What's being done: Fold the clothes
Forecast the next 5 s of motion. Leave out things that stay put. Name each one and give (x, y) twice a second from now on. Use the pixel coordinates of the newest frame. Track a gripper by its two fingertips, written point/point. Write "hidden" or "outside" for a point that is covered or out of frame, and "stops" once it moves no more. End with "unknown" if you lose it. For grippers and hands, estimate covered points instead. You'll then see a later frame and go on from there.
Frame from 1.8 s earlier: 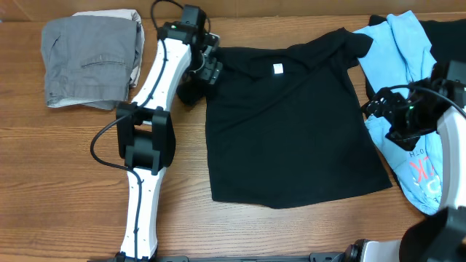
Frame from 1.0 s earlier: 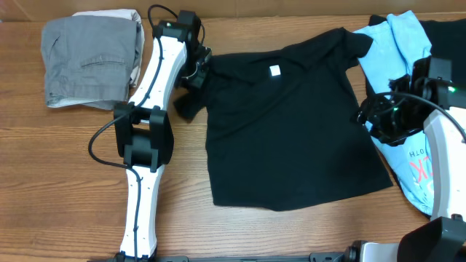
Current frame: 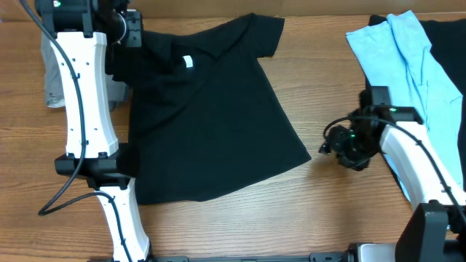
black t-shirt: (204, 115) (204, 116) (209, 117) (242, 109) (271, 96) (285, 79) (280, 83) (281, 79) (282, 79) (282, 80) (285, 86)
robot's left gripper: (133, 42)/(133, 42) (132, 48)/(132, 48) (132, 48)/(132, 48) (135, 48)/(135, 48) (163, 80)/(163, 80) (169, 81)/(169, 81) (171, 74)/(171, 74) (171, 66)/(171, 66) (169, 66)/(169, 66) (168, 66)/(168, 66) (166, 68)/(166, 68)
robot's right gripper: (318, 151)/(336, 161) (297, 155)/(314, 162) (304, 156)/(304, 156) (363, 103)/(363, 103) (378, 81)/(378, 81) (393, 18)/(400, 22) (349, 59)/(381, 75) (305, 108)/(336, 120) (300, 147)/(321, 158) (315, 156)/(315, 156) (319, 133)/(344, 141)

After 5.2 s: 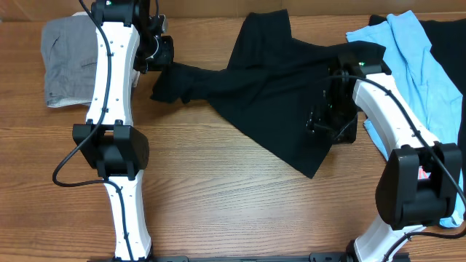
black t-shirt: (285, 88) (285, 88) (285, 88) (287, 91) (289, 98) (289, 103) stops
robot's left gripper: (166, 68)/(166, 68) (166, 69)/(166, 69) (165, 75)/(166, 75) (141, 70)/(178, 66) (138, 63)/(177, 61) (169, 111)/(199, 111) (179, 126)/(209, 129) (231, 72)/(257, 88) (238, 84)/(249, 91) (236, 96)/(247, 102) (234, 103)/(243, 109)
robot's right gripper: (309, 137)/(333, 144) (299, 165)/(318, 173) (305, 169)/(306, 169) (310, 173)/(310, 173) (340, 170)/(340, 170) (363, 173)/(363, 173) (370, 167)/(370, 167) stops

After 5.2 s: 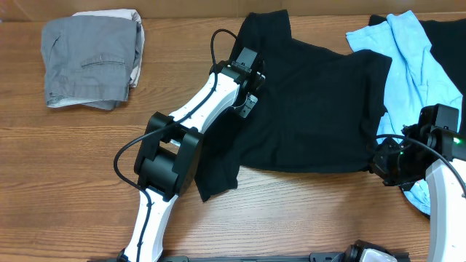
black t-shirt: (289, 106) (289, 106) (289, 106) (289, 106) (290, 100) (287, 96) (282, 95) (277, 97) (272, 99) (267, 101) (266, 100)
robot's left gripper: (231, 102)/(245, 111) (235, 106)/(242, 111) (232, 106)/(245, 116) (235, 106)/(244, 114) (236, 104)/(236, 104) (202, 77)/(203, 77) (162, 71)/(163, 71) (130, 82)/(155, 75) (138, 44)/(171, 45) (168, 96)/(205, 101) (193, 155)/(224, 156)

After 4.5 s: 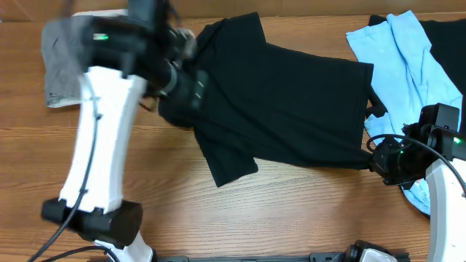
black t-shirt: (267, 101) (266, 100) (265, 100) (268, 101) (273, 100) (265, 102) (259, 106) (258, 108) stops
robot's left gripper: (168, 96)/(205, 101) (193, 155)/(224, 156) (205, 169)/(229, 170) (205, 180)/(205, 180) (157, 87)/(157, 87) (143, 105)/(143, 104) (159, 104)/(159, 104) (176, 101)/(178, 101) (153, 85)/(182, 83) outside (204, 25)/(233, 35)
robot's right gripper: (372, 166)/(372, 166) (372, 162)/(372, 162) (372, 162)/(372, 162) (371, 164)/(372, 164) (363, 179)/(363, 179) (363, 191)/(363, 191) (368, 166)/(368, 166) (363, 157)/(365, 160) (361, 142)/(380, 158) (382, 106)/(410, 122) (379, 110)/(409, 126)

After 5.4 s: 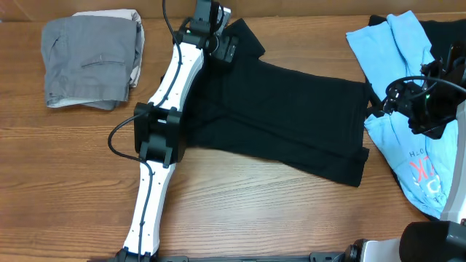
robot's left gripper: (202, 38)/(230, 47) (205, 32)/(232, 41) (188, 54)/(216, 61) (178, 56)/(207, 62) (196, 31)/(225, 37) (200, 37)/(227, 43) (202, 38)/(221, 44) (214, 43)/(214, 43) (204, 27)/(204, 27) (204, 35)/(204, 35) (204, 37)/(204, 37)
robot's right gripper: (379, 108)/(409, 125) (379, 108)/(409, 124) (379, 108)/(409, 124) (379, 104)/(409, 120) (379, 104)/(409, 120) (379, 105)/(409, 122) (379, 106)/(409, 122) (380, 103)/(409, 119) (383, 84)/(410, 97) (347, 66)/(370, 74) (340, 76)/(361, 83)

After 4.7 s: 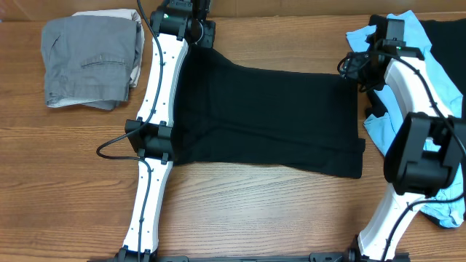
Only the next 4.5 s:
black t-shirt: (252, 115) (252, 115) (252, 115) (252, 116) (249, 121) (246, 129) stops
robot's left gripper: (204, 36)/(204, 36) (203, 37)/(203, 38) (199, 39)/(199, 39) (194, 44)/(194, 44) (187, 55)/(188, 55) (188, 85)/(188, 85) (184, 96)/(185, 96) (175, 105)/(190, 108) (156, 59)/(194, 67) (131, 41)/(173, 47)
robot's right gripper: (343, 72)/(365, 80) (340, 76)/(360, 81) (349, 80)/(349, 80) (355, 73)/(355, 73) (361, 94)/(361, 94) (359, 119)/(359, 119) (356, 123)/(356, 123) (357, 124)/(370, 133) (356, 123)/(377, 135) (346, 141)/(366, 153)

